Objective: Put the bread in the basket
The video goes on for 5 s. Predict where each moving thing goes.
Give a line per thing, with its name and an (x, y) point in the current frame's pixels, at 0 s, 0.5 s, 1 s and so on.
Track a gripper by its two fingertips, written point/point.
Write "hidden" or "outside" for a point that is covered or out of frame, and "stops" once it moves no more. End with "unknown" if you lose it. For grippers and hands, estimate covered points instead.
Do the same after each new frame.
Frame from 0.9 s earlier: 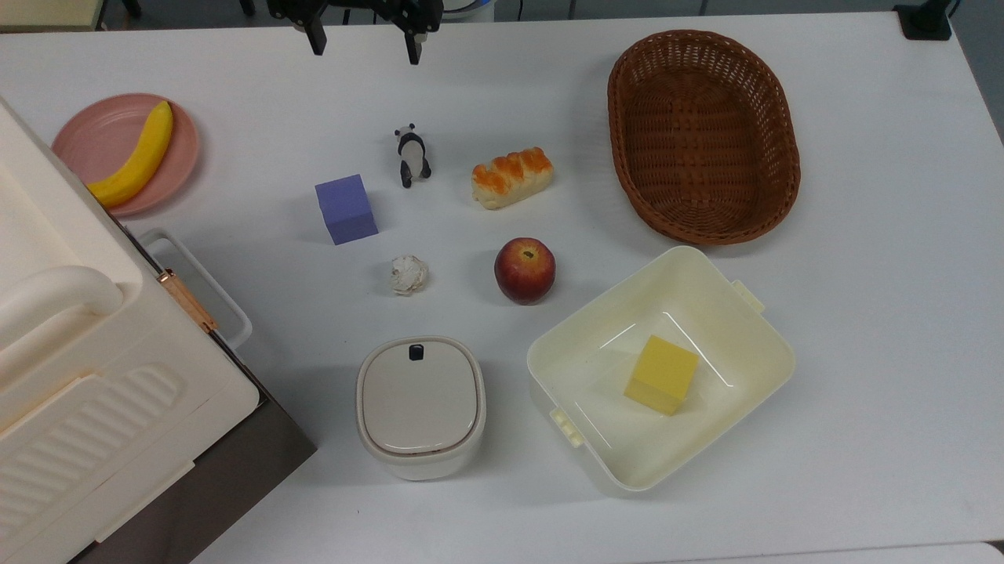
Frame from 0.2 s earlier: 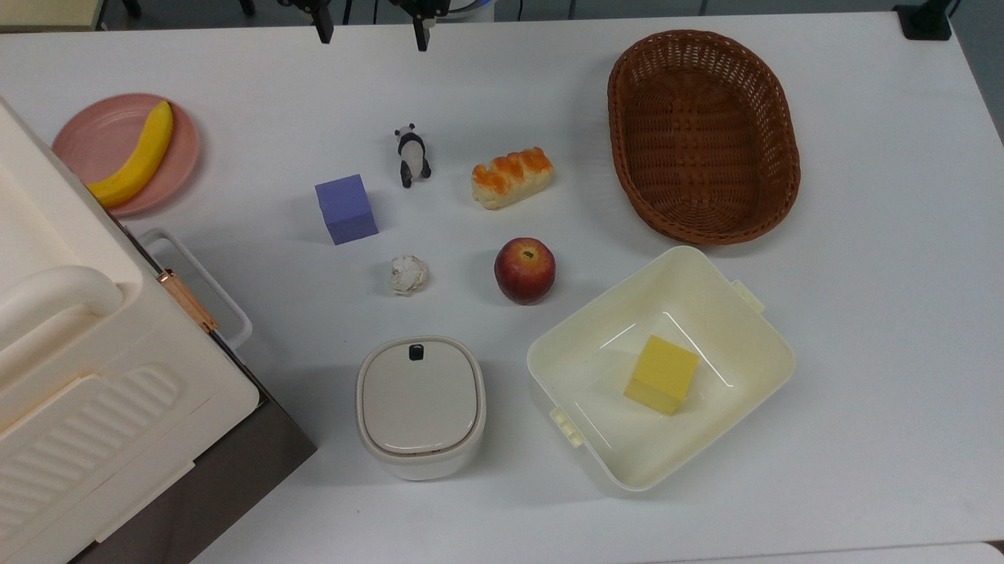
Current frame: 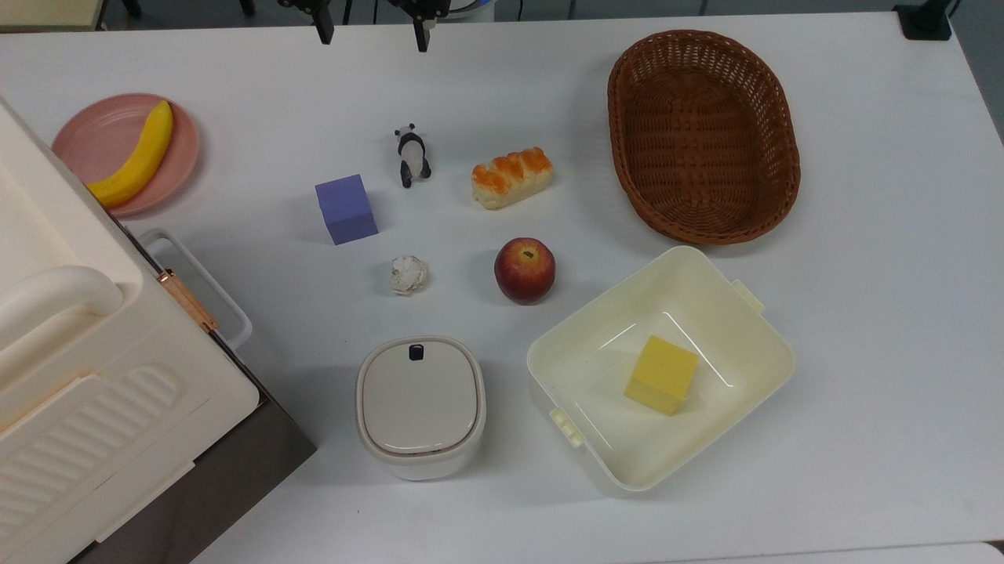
gripper: (332, 37)/(420, 44) (330, 38)/(417, 45) (335, 35)/(421, 42) (355, 43)/(440, 49) (377, 46)/(456, 61) (416, 53)/(482, 81) (483, 63)/(542, 97) (512, 104)/(566, 141) (498, 123)/(550, 161) (504, 145)/(555, 182) (480, 147)/(530, 186)

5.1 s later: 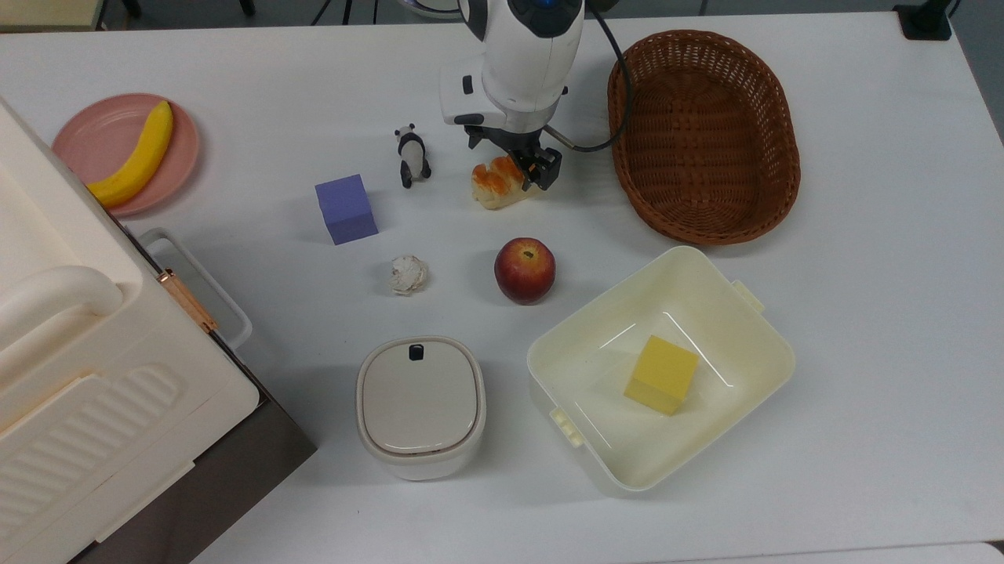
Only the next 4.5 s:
golden bread roll: (511, 179) (504, 172) (514, 172) (571, 167) (658, 144) (711, 130) (724, 188) (726, 203) stops
gripper: (479, 146)/(528, 185) (486, 156)/(517, 179) (500, 169)/(506, 174) (548, 165)/(555, 169) (661, 133)/(671, 135) (712, 119)/(723, 121) (688, 121)/(743, 129) (662, 112)/(735, 117) (535, 53)/(614, 57) (401, 23)/(486, 22)

